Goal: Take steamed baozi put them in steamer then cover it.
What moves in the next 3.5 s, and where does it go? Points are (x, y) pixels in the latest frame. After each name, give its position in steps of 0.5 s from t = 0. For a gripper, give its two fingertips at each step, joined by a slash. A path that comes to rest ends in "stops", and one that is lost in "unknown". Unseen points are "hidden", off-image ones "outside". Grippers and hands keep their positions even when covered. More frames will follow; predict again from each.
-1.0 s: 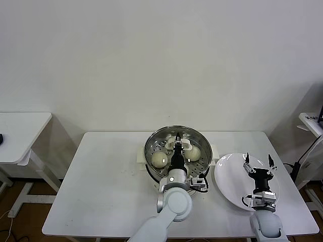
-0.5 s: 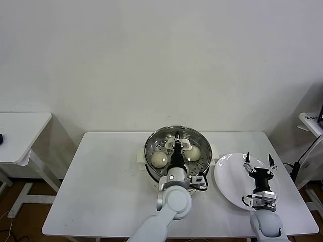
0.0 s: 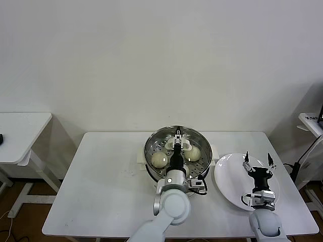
robot's left gripper: (178, 127)/(178, 139) (177, 131)/(177, 147) (151, 124)/(160, 141) (121, 124)/(140, 134) (107, 131)/(127, 137) (104, 136)/(124, 141) (104, 140)/(124, 145) (104, 142)/(124, 147)
robot's right gripper: (271, 154)/(249, 152) (270, 151)/(249, 149) (268, 152)/(247, 151) (261, 156)/(240, 155) (259, 161)/(238, 159) (258, 162)/(238, 161) stops

